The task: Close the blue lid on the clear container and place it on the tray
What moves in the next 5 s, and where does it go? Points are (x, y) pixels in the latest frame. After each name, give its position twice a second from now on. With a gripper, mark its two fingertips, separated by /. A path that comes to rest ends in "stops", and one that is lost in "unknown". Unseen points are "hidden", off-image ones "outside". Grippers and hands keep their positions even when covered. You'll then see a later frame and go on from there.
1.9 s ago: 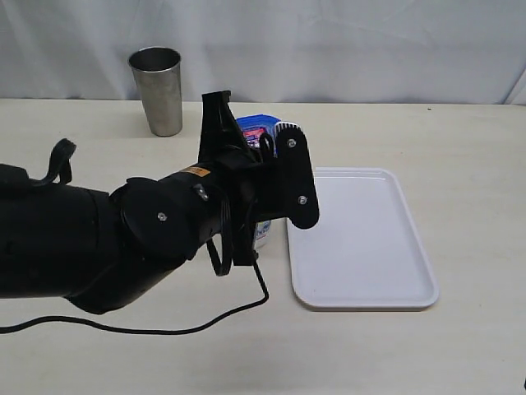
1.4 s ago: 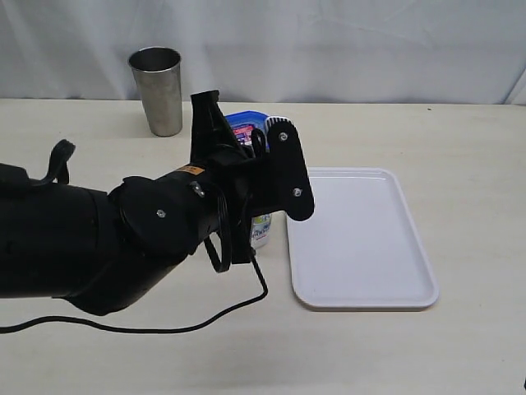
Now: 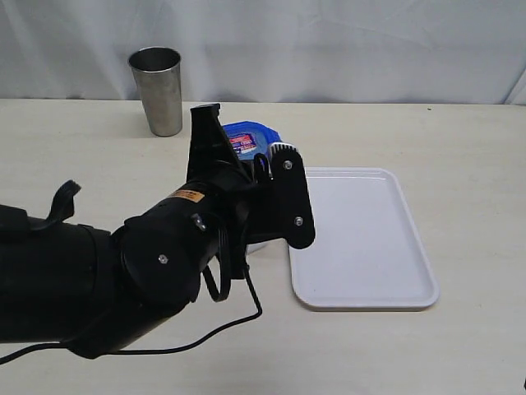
robot's left gripper: (253, 168)/(254, 171) (265, 167)/(265, 170) (260, 169)/(260, 172) (257, 170)/(257, 173) (255, 171)/(256, 176) (251, 152)/(263, 195) (249, 165)/(254, 175) (253, 145)/(253, 145) (184, 91)/(184, 91) (161, 40)/(161, 40) (205, 18)/(205, 18)

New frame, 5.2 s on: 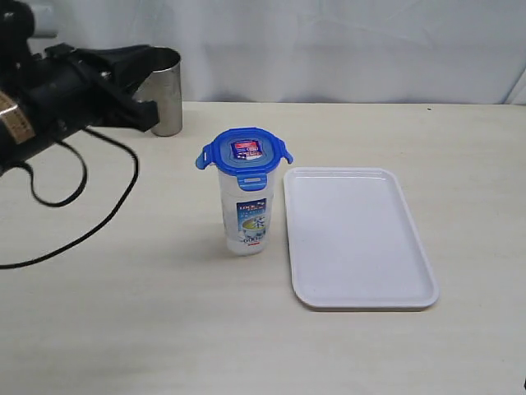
robot's left gripper: (153, 58)/(153, 58) (175, 167)/(175, 167) (185, 182)/(185, 182) (164, 136)/(164, 136) (179, 138)/(179, 138) (183, 136)/(183, 136) (181, 149)/(181, 149) (184, 155)/(184, 155) (191, 167)/(191, 167) (188, 157)/(188, 157) (192, 151)/(192, 151)
robot's right gripper: outside outside outside outside outside (410, 103)/(413, 102) (323, 131)/(325, 129) (317, 141)/(318, 139) (307, 141)/(308, 140) (296, 141)/(297, 139) (293, 141)/(294, 139)

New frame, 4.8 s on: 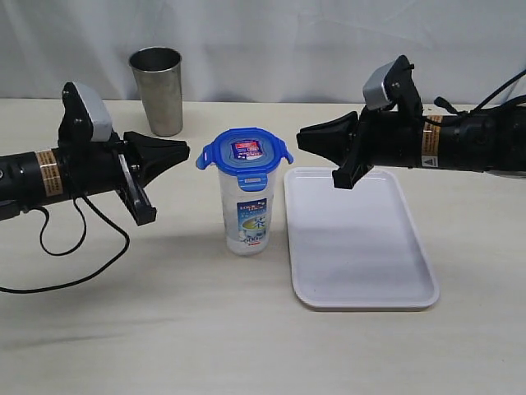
robot's left gripper: (189, 151)/(189, 151) (197, 154)/(197, 154) (187, 131)/(187, 131) (197, 143)/(197, 143) (202, 151)/(202, 151) (189, 147)/(189, 147) (182, 213)/(182, 213) (206, 186)/(228, 235) (219, 183)/(243, 230) (237, 183)/(257, 228) (249, 171)/(273, 216)
robot's right gripper: (295, 140)/(296, 138) (292, 143)/(294, 141) (291, 165)/(292, 163) (288, 190)/(288, 187) (287, 188)/(288, 185) (287, 185)/(287, 182) (287, 185)/(287, 183) (290, 185)/(291, 183) stops

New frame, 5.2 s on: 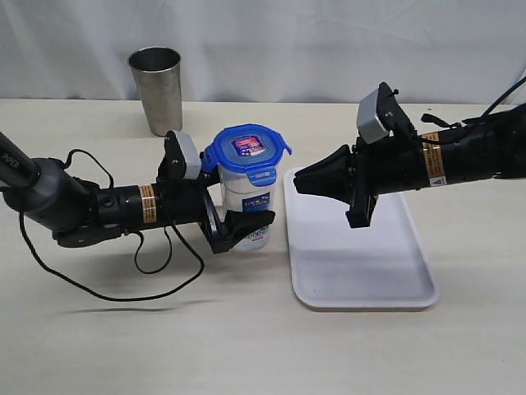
clear container with blue lid: (247, 188) (247, 188) (247, 188) (247, 187) (231, 193) (224, 202) (223, 203) (223, 207) (223, 211) stops
robot's left gripper: (250, 170)/(274, 214) (254, 167)/(278, 212) (254, 167)/(278, 212) (257, 173)/(275, 207) (245, 190)/(252, 230) (245, 194)/(250, 234) (246, 196)/(250, 237) (247, 206)/(248, 247) stops
robot's right gripper: (292, 185)/(293, 183) (293, 185)/(293, 182) (293, 185)/(293, 182) (293, 185)/(293, 182) (293, 149)/(300, 142) (276, 106)/(296, 101) (322, 86)/(362, 79) (253, 173)/(285, 171) (235, 172)/(264, 174) (231, 175)/(260, 178) (229, 180)/(256, 185)

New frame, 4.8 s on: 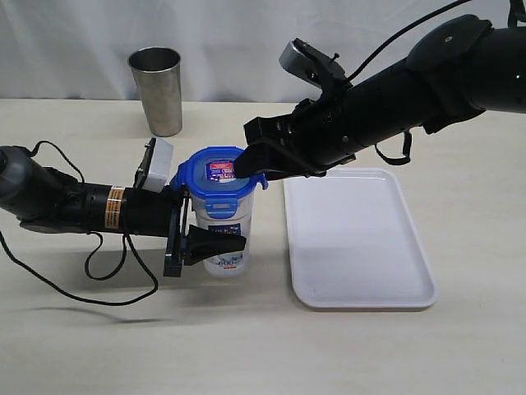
clear container with blue lid: (221, 211) (218, 211) (218, 211) (224, 211) (224, 209) (224, 209) (224, 209) (224, 205) (224, 201) (224, 207) (239, 224)
robot's left gripper: (246, 205)/(247, 246) (245, 205)/(247, 246) (246, 205)/(247, 246) (249, 204)/(251, 245) (249, 203)/(251, 243) (249, 203)/(251, 243) (248, 202)/(251, 242) (246, 197)/(251, 235) (245, 196)/(251, 234) (249, 199)/(250, 245) (265, 211)/(259, 264)
robot's right gripper: (231, 177)/(260, 179) (226, 187)/(245, 192) (229, 189)/(249, 193) (239, 181)/(271, 173) (244, 153)/(273, 136) (220, 212)/(224, 171) (223, 216)/(223, 177) (227, 213)/(225, 177) (224, 211)/(218, 180) (221, 211)/(224, 163) (223, 133)/(248, 95)

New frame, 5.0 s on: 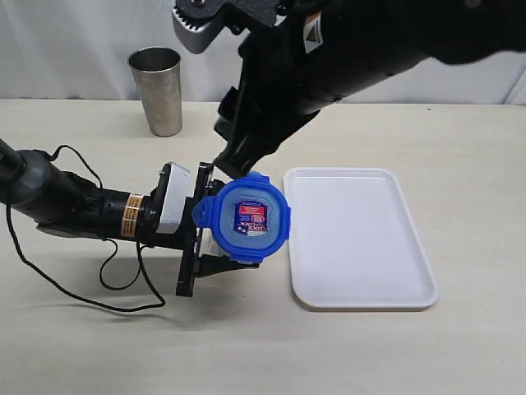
clear container with blue lid: (239, 224) (240, 225) (238, 230) (235, 236) (234, 228) (235, 207) (234, 201) stops
robot's left gripper: (265, 211)/(259, 264) (267, 213)/(261, 265) (267, 216)/(260, 269) (265, 219)/(256, 276) (261, 209)/(257, 264) (251, 195)/(256, 236) (242, 194)/(248, 234) (241, 196)/(247, 236) stops
robot's right gripper: (223, 133)/(248, 95) (247, 216)/(253, 178) (244, 224)/(249, 193) (237, 244)/(244, 220) (234, 206)/(244, 182) (223, 122)/(245, 110) (217, 155)/(252, 142) (201, 156)/(237, 137) (211, 171)/(238, 154) (218, 180)/(242, 162) (203, 168)/(229, 147)

